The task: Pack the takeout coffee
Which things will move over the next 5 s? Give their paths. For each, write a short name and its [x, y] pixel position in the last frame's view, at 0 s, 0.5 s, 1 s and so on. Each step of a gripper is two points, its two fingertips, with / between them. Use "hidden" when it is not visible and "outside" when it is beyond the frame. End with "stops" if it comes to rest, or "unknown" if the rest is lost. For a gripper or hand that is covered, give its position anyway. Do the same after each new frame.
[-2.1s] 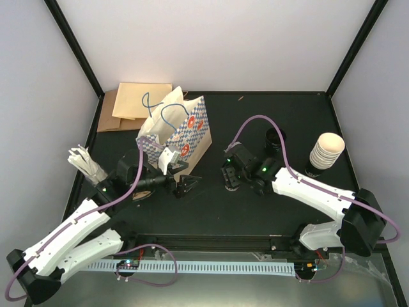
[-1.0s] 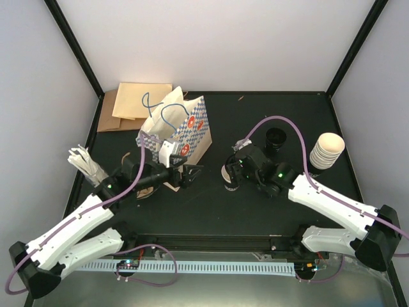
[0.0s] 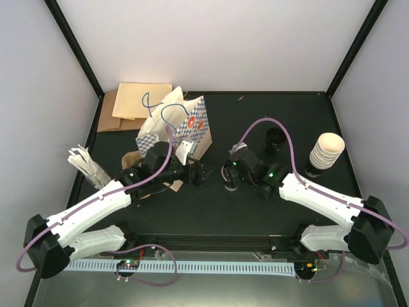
black paper coffee cup: [231, 178] [231, 178] [231, 177] [230, 177] [230, 177] [230, 183] [229, 190] [228, 195] stops
black plastic cup lid: [233, 172] [232, 172] [231, 172] [230, 171] [230, 172] [231, 177] [229, 185] [228, 191] stops
robot's left gripper: [198, 162]/[215, 170] [199, 163]/[215, 170] [201, 164]/[218, 171] [202, 165]/[219, 171] [203, 165]/[219, 172] [203, 166]/[220, 172] [202, 168]/[219, 174] [200, 172]/[216, 178] [205, 177]/[217, 181] [210, 184]/[222, 189] [216, 185]/[227, 191]
robot's right gripper: [227, 172]/[244, 166] [225, 173]/[243, 166] [224, 173]/[241, 167] [223, 174]/[240, 167] [222, 173]/[239, 167] [223, 176]/[240, 170] [222, 190]/[238, 182] [221, 195]/[238, 186] [221, 197]/[238, 187] [219, 198]/[235, 188] [220, 198]/[239, 186]

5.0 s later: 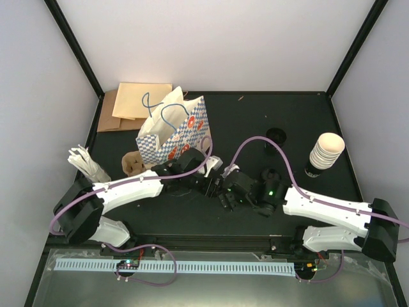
robot's left gripper: [216, 185]/[227, 190] [216, 184]/[227, 190] [217, 178]/[227, 183] [209, 178]/[218, 181] [211, 181]/[219, 184] [210, 184]/[218, 186] [207, 187]/[215, 189] stops
robot's right gripper: [220, 198]/[239, 186] [226, 191]/[248, 180] [229, 191]/[250, 181] [223, 194]/[242, 186] [223, 195]/[241, 187] [222, 198]/[238, 188] [221, 199]/[235, 189] stops

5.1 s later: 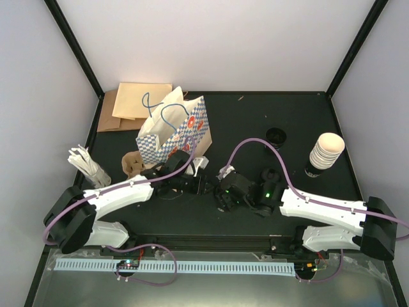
robot's left gripper: [209, 187]/[215, 188] [212, 184]/[218, 184] [215, 183]/[221, 184] [215, 182]/[220, 183] [203, 186]/[212, 189] [207, 189]/[217, 192] [208, 189]/[219, 192] [208, 181]/[219, 189] [215, 180]/[228, 194] [213, 184]/[225, 197] [214, 185]/[225, 197]
robot's right gripper: [217, 198]/[232, 188] [216, 199]/[230, 188] [216, 200]/[230, 188] [216, 199]/[230, 188] [212, 196]/[227, 185] [213, 198]/[227, 186] [213, 195]/[233, 180] [233, 197]/[247, 192] [234, 201]/[241, 202] [230, 201]/[236, 202] [231, 202]/[235, 203]

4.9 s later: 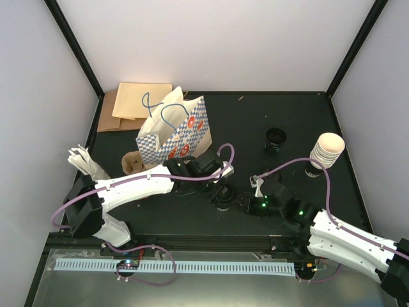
robot's left gripper: [214, 185]/[225, 197] [214, 185]/[226, 196] [214, 183]/[225, 194] [215, 181]/[226, 192] [217, 182]/[229, 192] [215, 180]/[230, 193] [199, 190]/[213, 197] [205, 196]/[217, 199] [207, 199]/[213, 199] [206, 193]/[210, 193] [205, 189]/[211, 189]
robot's right gripper: [231, 202]/[235, 203] [231, 202]/[235, 203] [230, 201]/[234, 203] [228, 200]/[232, 202] [236, 198]/[244, 200] [238, 193]/[248, 192] [231, 190]/[244, 186] [223, 190]/[235, 180] [218, 189]/[232, 177] [214, 190]/[228, 179] [218, 191]/[232, 181]

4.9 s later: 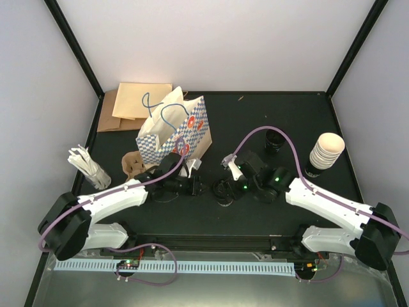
robot's left gripper: [205, 189]/[211, 189] [208, 190]/[213, 190] [211, 193]/[215, 193] [212, 194]/[216, 193] [213, 194]/[216, 194] [211, 197]/[216, 197] [213, 196]/[218, 196] [217, 196]/[219, 195] [216, 194]/[219, 193] [198, 180]/[206, 180] [183, 168]/[192, 170]
robot's right gripper: [217, 190]/[231, 180] [221, 190]/[236, 179] [219, 192]/[233, 180] [219, 193]/[232, 180] [220, 192]/[232, 181] [220, 192]/[232, 181] [219, 192]/[232, 181] [221, 191]/[234, 181] [222, 189]/[236, 180] [223, 189]/[239, 180] [223, 191]/[240, 180]

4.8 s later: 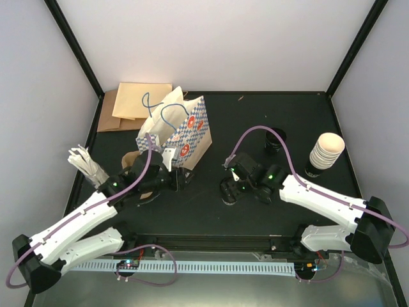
blue checkered paper bag: [175, 139] [175, 139] [175, 139] [175, 139] [175, 139] [175, 139] [177, 139] [192, 140] [209, 152] [213, 161] [212, 168]
black paper coffee cup: [229, 191] [229, 191] [229, 191] [230, 191] [231, 188] [231, 184] [234, 179] [246, 163] [263, 136] [246, 150] [223, 177]
black plastic cup lid: [229, 186] [229, 186] [229, 186] [230, 186] [231, 182] [232, 178] [235, 174] [248, 159] [268, 134] [252, 148] [227, 177]
white coffee cup with black lid: hidden hidden hidden hidden hidden hidden hidden [185, 155] [197, 173] stops
brown pulp cup carrier: hidden hidden hidden hidden hidden hidden hidden [192, 148] [205, 162] [208, 165] [208, 165]
robot's left gripper: [186, 173]/[196, 174] [172, 157]/[183, 159] [137, 137]/[153, 139] [127, 135]/[144, 137] [117, 132]/[140, 132] [132, 122]/[154, 122] [151, 124]/[158, 124] [171, 126]/[171, 126] [187, 137]/[187, 137] [187, 135]/[187, 135] [190, 142]/[190, 142]
robot's right gripper: [223, 190]/[240, 180] [222, 189]/[240, 177] [222, 192]/[240, 179] [224, 191]/[240, 180] [224, 187]/[239, 176] [226, 184]/[241, 173] [229, 182]/[245, 171] [241, 168]/[259, 158] [266, 137]/[289, 128] [239, 146]/[257, 130] [224, 185]/[236, 169]

